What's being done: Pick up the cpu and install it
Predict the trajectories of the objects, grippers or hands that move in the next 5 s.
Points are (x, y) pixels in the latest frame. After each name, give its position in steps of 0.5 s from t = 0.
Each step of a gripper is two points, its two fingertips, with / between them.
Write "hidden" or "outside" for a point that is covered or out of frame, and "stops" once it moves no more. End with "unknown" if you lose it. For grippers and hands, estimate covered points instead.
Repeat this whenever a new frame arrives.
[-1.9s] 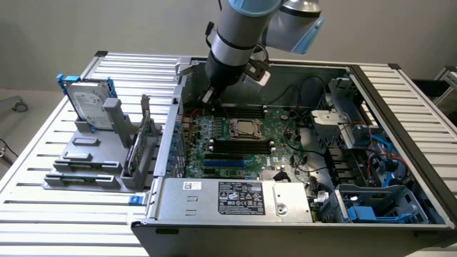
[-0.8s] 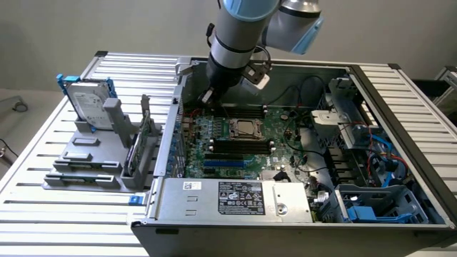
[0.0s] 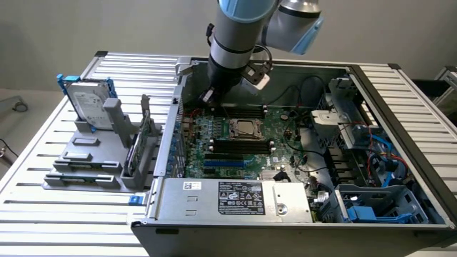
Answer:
metal CPU socket lever: (226, 111) (226, 111) (226, 111) (226, 111) (226, 111) (227, 110) (229, 110) (231, 110) (232, 109) (240, 111) (240, 111)
gripper: (216, 106)/(216, 105) (215, 105)/(215, 105) (214, 105)/(214, 105) (215, 104)/(215, 104) (217, 103)/(217, 103) (220, 103)/(220, 102) (223, 101)/(223, 101) (226, 101)/(226, 101) (228, 102)/(228, 102) (231, 103)/(231, 103) (233, 105)/(233, 105)

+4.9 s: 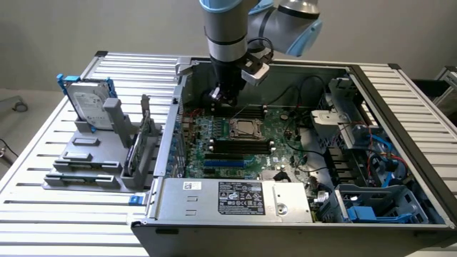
gripper: (233, 105)/(233, 105) (233, 108)/(233, 107) (233, 110)/(233, 110) (232, 113)/(233, 113) (232, 115)/(233, 114) (233, 115)/(233, 115) (234, 115)/(235, 115) (236, 115)/(236, 115) stops

